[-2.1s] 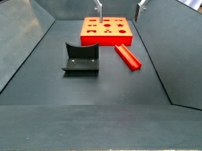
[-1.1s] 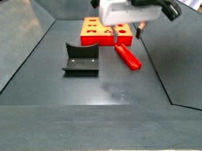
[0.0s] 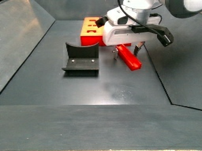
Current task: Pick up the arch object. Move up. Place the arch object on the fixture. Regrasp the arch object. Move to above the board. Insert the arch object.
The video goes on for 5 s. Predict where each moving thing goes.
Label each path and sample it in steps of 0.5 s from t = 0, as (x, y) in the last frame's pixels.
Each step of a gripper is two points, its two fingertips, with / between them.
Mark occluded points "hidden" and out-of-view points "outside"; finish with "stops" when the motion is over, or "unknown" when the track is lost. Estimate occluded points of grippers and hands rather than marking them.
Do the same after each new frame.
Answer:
red arch peg: (128, 57) (129, 57) (130, 57) (131, 51) (132, 43) (134, 32) (137, 17) (132, 13) (119, 15) (107, 16) (95, 17)
gripper: (116, 57)/(133, 54) (121, 56)/(128, 55) (121, 56)/(129, 55) (123, 52)/(131, 51) (123, 44)/(132, 43) (125, 33)/(134, 32) (128, 19)/(137, 18) (124, 13)/(135, 14) (111, 15)/(123, 16) (99, 16)/(111, 17) (87, 15)/(99, 17)

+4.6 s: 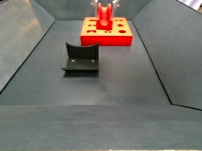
red arch peg: (104, 17) (93, 17) (81, 16) (82, 28) (83, 41) (82, 48) stops
gripper: (97, 16)/(109, 17) (85, 15)/(97, 16) (75, 14)/(87, 15) (75, 14)/(87, 14) (77, 33)/(88, 32) (76, 45)/(86, 45) (76, 45)/(86, 45) (68, 37)/(91, 37) (64, 19)/(90, 18) outside outside

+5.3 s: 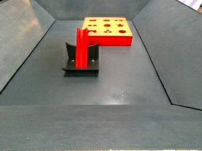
red arch peg: (82, 48) (82, 48) (82, 48) (82, 48) (82, 48) (82, 48) (82, 48) (83, 47) (84, 43) (84, 28) (83, 8)
gripper: outside outside outside outside outside (66, 1)/outside (69, 23)/(94, 22) (71, 39)/(93, 38) (78, 35)/(88, 35) (77, 17)/(89, 17) outside

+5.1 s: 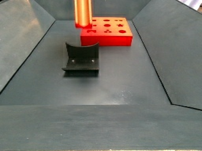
red arch peg: (83, 4) (96, 1) (103, 0) hidden (105, 1) (99, 4) (97, 8) (95, 12) (94, 16) (94, 18) (94, 20)
gripper: outside outside outside outside outside outside (91, 3)/(100, 4) (87, 4)/(96, 4) (89, 8)/(98, 9) (90, 14)/(98, 14) (90, 15)/(98, 15)

